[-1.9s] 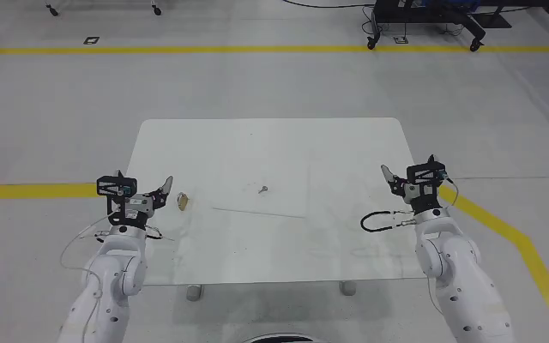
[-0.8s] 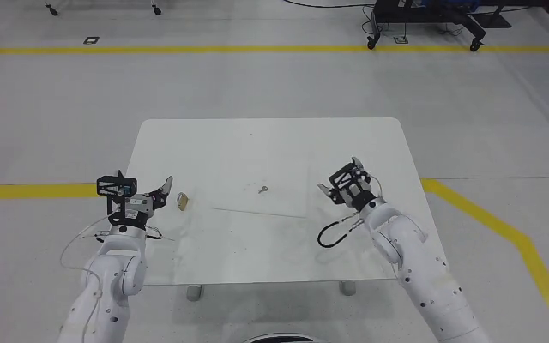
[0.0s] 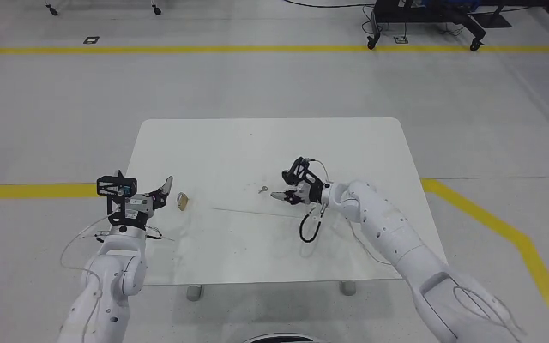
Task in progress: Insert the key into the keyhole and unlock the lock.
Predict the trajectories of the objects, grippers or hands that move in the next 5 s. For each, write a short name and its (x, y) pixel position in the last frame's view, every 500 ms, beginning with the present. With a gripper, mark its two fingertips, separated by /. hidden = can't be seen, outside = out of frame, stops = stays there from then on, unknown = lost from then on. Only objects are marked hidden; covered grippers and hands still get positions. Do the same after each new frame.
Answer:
small silver key: (263, 190) (263, 190) (262, 191) (282, 181) (297, 174) (289, 179) (280, 185) (265, 182) (258, 183) (255, 187) (251, 192)
robot's left gripper: (120, 173)/(176, 179) (120, 173)/(176, 179) (120, 173)/(176, 179) (120, 173)/(176, 179) (120, 173)/(176, 179) (170, 173)/(210, 189) (193, 185)/(223, 205) (229, 188)/(229, 203) (238, 191)/(240, 207) (244, 195)/(245, 203) (245, 196)/(246, 202)
robot's right gripper: (271, 198)/(284, 175) (261, 193)/(265, 183) (261, 192)/(261, 192) (278, 181)/(278, 181) (298, 172)/(298, 172) (290, 174)/(290, 173) (280, 184)/(280, 184) (267, 180)/(267, 179) (261, 179)/(261, 179) (256, 186)/(256, 185) (253, 189)/(253, 189)

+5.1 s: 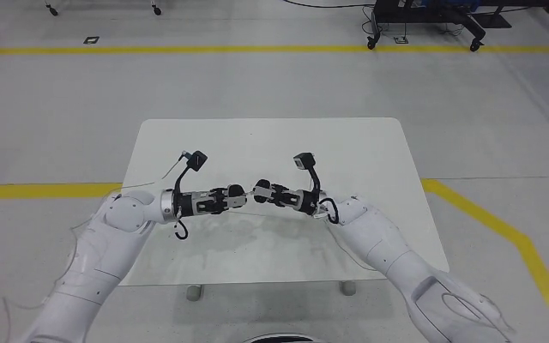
robot's left gripper: (245, 196)/(246, 202) (247, 199)/(247, 199) (246, 197)/(246, 197) (242, 194)/(244, 200) (242, 193)/(243, 203) (246, 196)/(247, 200) (247, 199)/(247, 199) (244, 196)/(244, 196) (246, 198)/(246, 198) (217, 180)/(219, 189) (166, 180)/(191, 201)
robot's right gripper: (253, 189)/(252, 189) (250, 190)/(250, 190) (249, 191)/(249, 191) (249, 191)/(249, 191) (248, 193)/(248, 193) (248, 194)/(248, 194) (248, 194)/(248, 194) (250, 197)/(247, 196) (246, 201)/(246, 201) (250, 194)/(250, 194) (250, 195)/(250, 195)

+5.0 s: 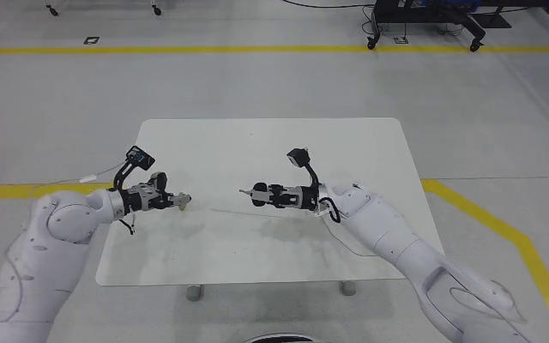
small silver key: (246, 192) (246, 192) (246, 192) (246, 192) (246, 192) (246, 192) (234, 180) (226, 159) (229, 146) (245, 141) (262, 136)
brass padlock: (183, 201) hidden (184, 202) (193, 199) (202, 196) (213, 186) (223, 184) (211, 153) (220, 158) (223, 161) (226, 164)
robot's left gripper: (166, 180)/(191, 201) (179, 189)/(203, 204) (178, 194)/(196, 205) (182, 198)/(183, 199) (204, 193)/(205, 194) (219, 183)/(219, 182) (223, 179)/(223, 179) (211, 148)/(210, 148) (219, 153)/(218, 152) (224, 161)/(224, 160) (226, 160)/(225, 159)
robot's right gripper: (250, 195)/(250, 195) (250, 195)/(250, 195) (250, 195)/(250, 195) (250, 195)/(250, 195) (250, 195)/(250, 195) (250, 195)/(250, 195) (237, 184)/(236, 183) (229, 164)/(229, 163) (234, 152)/(234, 152) (247, 154)/(248, 154) (262, 141)/(263, 141)

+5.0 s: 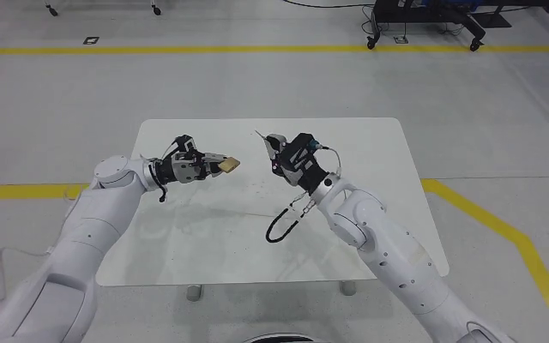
small silver key: (262, 136) (252, 151) (243, 166) (241, 172) (243, 171) (243, 175) (244, 178) (245, 177) (244, 171) (242, 165) (237, 167)
brass padlock: (226, 164) (226, 163) (226, 163) (228, 164) (229, 165) (228, 165) (228, 169) (230, 173) (229, 176) stops
robot's left gripper: (226, 160)/(225, 159) (224, 159)/(224, 158) (225, 159)/(224, 158) (227, 160)/(227, 159) (227, 161)/(226, 160) (225, 162)/(224, 162) (227, 168)/(227, 167) (228, 171)/(228, 171) (223, 168)/(223, 168) (226, 177)/(225, 177) (225, 178)/(224, 177)
robot's right gripper: (262, 141)/(263, 141) (251, 164)/(251, 163) (243, 172)/(244, 172) (247, 171)/(247, 171) (246, 174)/(246, 174) (247, 177)/(247, 176) (248, 180)/(248, 179) (246, 182)/(246, 182) (260, 166)/(260, 166) (249, 162)/(249, 161) (238, 170)/(238, 169)

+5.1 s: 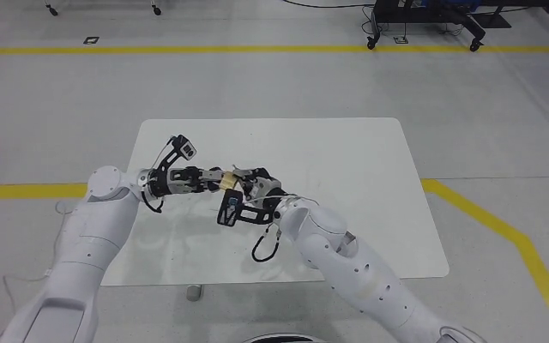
small silver key: (236, 168) (233, 176) (244, 170) (236, 181) (228, 192) (224, 196) (223, 194) stops
brass padlock: (226, 179) (212, 177) (210, 173) (212, 176) (214, 178) stops
robot's left gripper: (224, 176)/(224, 176) (221, 168)/(221, 168) (220, 168)/(220, 167) (218, 165)/(218, 165) (222, 174)/(222, 174) stops
robot's right gripper: (236, 172)/(236, 172) (234, 177)/(234, 176) (245, 173)/(245, 173) (237, 180)/(237, 180) (225, 196)/(225, 195) stops

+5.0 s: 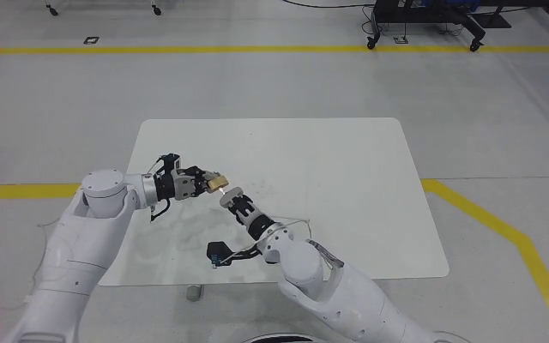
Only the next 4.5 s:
small silver key: (223, 191) (225, 190) (226, 190) (223, 183) (220, 176) (218, 174) (218, 175) (217, 175) (218, 178) (220, 181)
brass padlock: (216, 181) (218, 181) (219, 183) (215, 174) (211, 165) (209, 162) (209, 163) (209, 163) (210, 165) (213, 168)
robot's left gripper: (222, 177)/(222, 177) (223, 177)/(223, 177) (224, 178)/(224, 178) (223, 179)/(223, 178) (216, 162)/(216, 162) (213, 155)/(213, 155) (215, 156)/(215, 155) (218, 159)/(218, 158) stops
robot's right gripper: (226, 193)/(226, 193) (228, 192)/(228, 191) (227, 192)/(227, 192) (229, 197)/(223, 186) (226, 196)/(223, 186) (231, 190)/(231, 189) (225, 192)/(225, 192) (229, 183)/(229, 182) (224, 189)/(224, 188) (224, 190)/(224, 190)

